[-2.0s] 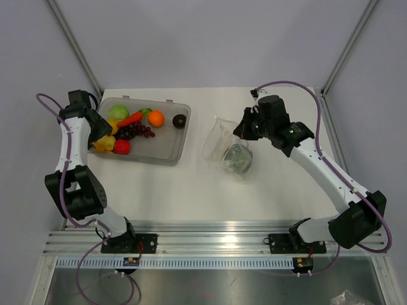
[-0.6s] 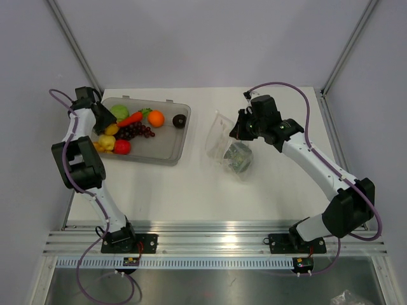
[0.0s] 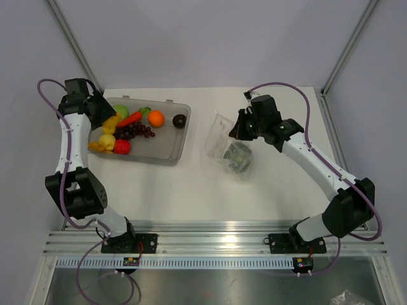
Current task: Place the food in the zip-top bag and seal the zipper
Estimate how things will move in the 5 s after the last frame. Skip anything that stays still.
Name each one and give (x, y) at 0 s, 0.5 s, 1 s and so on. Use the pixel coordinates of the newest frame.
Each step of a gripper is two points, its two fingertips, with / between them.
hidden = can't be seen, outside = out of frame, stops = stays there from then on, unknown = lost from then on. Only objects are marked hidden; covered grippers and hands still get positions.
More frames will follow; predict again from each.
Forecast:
clear zip-top bag: (229, 147) (221, 146) (202, 142) (198, 142) (193, 145) (193, 148) (194, 148) (195, 147) (196, 145) (201, 133) (211, 132)
green netted melon: (238, 158) (232, 156) (216, 151) (209, 149) (204, 154) (206, 155) (206, 155) (207, 156) (207, 154) (204, 142) (220, 150)
yellow mango: (109, 121) (140, 118) (165, 124) (178, 133) (186, 137) (188, 149) (189, 153) (190, 154) (190, 152) (194, 134) (205, 137)
robot's left gripper: (103, 123)/(114, 115) (133, 119)/(145, 114) (158, 125)/(169, 122) (171, 135)/(182, 131) (180, 137)/(191, 133) (174, 136)/(192, 134) (151, 136)/(151, 136) (152, 143)/(167, 138) (170, 157)/(177, 156) (185, 134)/(185, 134) (193, 130)/(193, 130)
robot's right gripper: (231, 134)/(231, 134) (213, 126)/(213, 126) (190, 124)/(190, 124) (190, 127)/(190, 127) (192, 128)/(192, 128) (194, 129)/(194, 129) (197, 130)/(197, 130) (201, 130)/(201, 130) (201, 130)/(201, 130) (212, 126)/(212, 126) (215, 120)/(215, 120)

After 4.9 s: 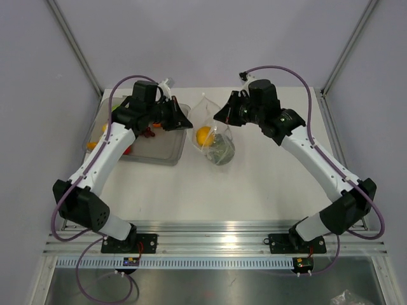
clear zip-top bag: (211, 132) (212, 139) (208, 137) (207, 141) (210, 141) (214, 149) (215, 152) (214, 152) (213, 152) (210, 152) (204, 151)
green netted melon: (220, 149) (216, 153) (205, 151) (203, 154) (210, 152) (222, 157) (229, 160) (228, 160) (227, 159) (224, 159) (218, 157)
yellow mango: (205, 136) (204, 142) (212, 143) (215, 150) (215, 151) (211, 156) (208, 157) (207, 156) (205, 157) (202, 157) (196, 155)
dark purple round fruit: hidden hidden hidden hidden hidden hidden (179, 121) (176, 121) (176, 123) (171, 114) (185, 131)
robot's left gripper: (192, 126)/(192, 126) (194, 134)/(194, 134) (199, 128)/(199, 128) (201, 140)/(201, 140) (199, 131)/(201, 130) (149, 114)/(165, 109) (164, 132)/(178, 123) (170, 127)/(183, 117) (173, 127)/(183, 121) (164, 114)/(176, 109) (178, 133)/(190, 132)
robot's right gripper: (215, 117)/(215, 117) (218, 127)/(218, 127) (219, 130)/(219, 130) (221, 135)/(221, 135) (224, 131)/(224, 131) (221, 135)/(221, 135) (217, 135)/(217, 135) (216, 134)/(216, 134) (215, 133)/(215, 133) (207, 133)/(207, 133) (204, 131)/(204, 131)

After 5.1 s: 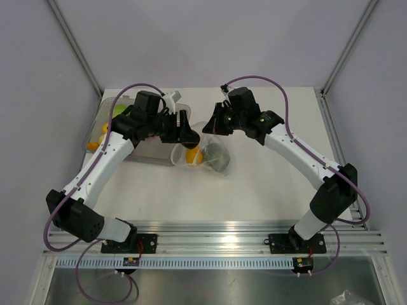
clear zip-top bag: (202, 151) (198, 152) (197, 155) (198, 157) stops
green netted melon: (216, 157) (210, 162) (209, 166) (210, 169) stops
yellow mango: (194, 154) (189, 154) (188, 156) (189, 161) (190, 161) (189, 161) (189, 162) (188, 162) (189, 164) stops
dark purple round fruit: (191, 139) (196, 141) (201, 146) (206, 153) stops
bunch of red grapes: hidden hidden hidden hidden hidden (135, 131) (135, 132) (141, 133) (162, 138) (171, 140) (171, 140)
toy carrot: hidden (132, 118) (132, 118) (132, 118) hidden hidden hidden hidden (137, 133) stops
robot's left gripper: (185, 140)/(196, 140) (191, 144)/(202, 142) (191, 145)/(208, 143) (177, 151)/(190, 152) (135, 140)/(154, 134) (134, 134)/(148, 126) (135, 132)/(145, 124) (142, 132)/(142, 132) (159, 144)/(173, 137) (157, 138)/(174, 129) (163, 145)/(177, 136)
robot's right gripper: (204, 130)/(204, 130) (205, 134)/(205, 134) (205, 137)/(205, 137) (205, 137)/(205, 137) (206, 138)/(206, 138) (204, 139)/(204, 139) (199, 142)/(199, 142) (199, 142)/(199, 142) (201, 141)/(201, 141) (206, 140)/(206, 140) (207, 140)/(207, 140)

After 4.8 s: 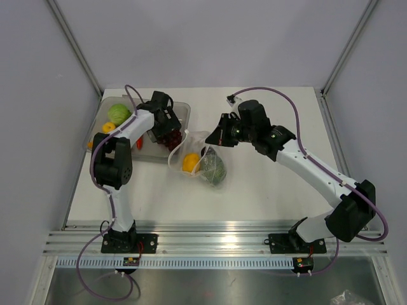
green netted melon: (212, 170) (212, 170) (212, 169) (211, 167) (209, 165) (209, 165) (215, 162) (217, 163) (218, 163) (216, 164) (208, 164)
bunch of red grapes: (170, 140) (171, 141) (163, 125) (163, 127) (176, 140) (185, 152) (189, 157) (192, 158) (192, 157) (193, 156) (194, 152)
robot's left gripper: (161, 140)/(177, 131) (169, 139)/(171, 138) (161, 118)/(163, 117) (160, 117)/(163, 116) (177, 136)/(179, 135) (189, 148)/(190, 148) (190, 153)/(202, 151) (173, 147)/(183, 148) (169, 167)/(174, 166) (161, 161)/(174, 159) (172, 167)/(173, 167)
robot's right gripper: (207, 141)/(207, 141) (207, 140)/(207, 140) (201, 137)/(201, 137) (198, 134)/(198, 134) (197, 133)/(197, 133) (196, 134)/(196, 134) (196, 135)/(196, 135) (198, 136)/(198, 136) (199, 137)/(199, 137) (201, 137)/(201, 137) (203, 138)/(203, 138)

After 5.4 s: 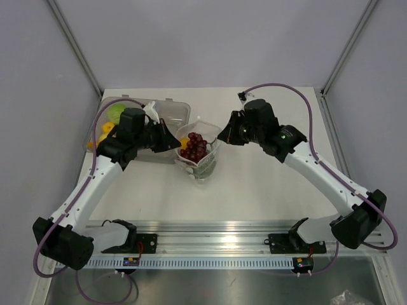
clear zip-top bag: (198, 150) (202, 153) (210, 152) (218, 149) (215, 152) (213, 155) (211, 155) (210, 155) (207, 155) (206, 155) (204, 154)
green netted melon: (202, 165) (201, 167) (208, 167) (218, 163) (216, 163) (217, 166) stops
yellow mango: (186, 144) (196, 143) (209, 142) (221, 139) (218, 140) (216, 142) (214, 142) (212, 142) (209, 142) stops
bunch of red grapes: (195, 148) (204, 155) (212, 158) (218, 157) (216, 159) (214, 161) (212, 161) (211, 161) (209, 161) (208, 160) (207, 159)
orange: (149, 116) (149, 116) (149, 116) (149, 116) hidden (149, 116) (149, 116) (149, 117) (150, 117) (157, 117) (164, 118)
robot's left gripper: (181, 144)/(181, 144) (191, 144)/(191, 144) (203, 140)/(203, 140) (206, 142)/(206, 142) (192, 151)/(205, 151) (145, 116)/(164, 111) (129, 125)/(145, 120) (136, 118)/(154, 112) (143, 120)/(155, 116) (140, 116)/(155, 111) (156, 118)/(173, 118)
robot's right gripper: (219, 137)/(219, 137) (226, 139)/(226, 139) (225, 139)/(225, 139) (230, 142)/(230, 142) (231, 147)/(231, 147) (228, 146)/(228, 146) (224, 145)/(224, 145) (221, 145)/(221, 145) (218, 146)/(218, 146) (216, 145)/(216, 145) (214, 142)/(214, 142)

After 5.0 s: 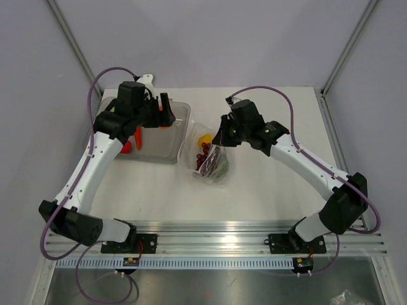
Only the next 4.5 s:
clear zip-top bag: (204, 154) (204, 155) (205, 155) (209, 156) (209, 156) (209, 157) (216, 158) (222, 162) stops
green netted melon: (215, 167) (215, 167) (216, 167) (218, 167) (219, 167) (221, 168) (229, 168) (238, 169) stops
yellow mango: (206, 141) (209, 141) (212, 140) (215, 140) (215, 141) (214, 142) (219, 143) (228, 147) stops
bunch of red grapes: (207, 159) (206, 159) (206, 158) (206, 157) (207, 158) (208, 160) (213, 162) (217, 166) stops
orange: (163, 117) (183, 133) (197, 141) (203, 139) (199, 144) (195, 151) (198, 154) (200, 162) (200, 167) (201, 167)
robot's left gripper: (156, 118)/(173, 118) (175, 140)/(191, 142) (188, 141)/(204, 143) (194, 135)/(215, 139) (189, 132)/(212, 137) (194, 144)/(194, 144) (189, 155)/(189, 155) (198, 151)/(198, 151) (192, 147)/(195, 148) (181, 157)/(198, 162)
robot's right gripper: (214, 142)/(214, 142) (214, 141)/(214, 141) (216, 141)/(216, 141) (218, 142)/(218, 142) (219, 143)/(219, 143) stops

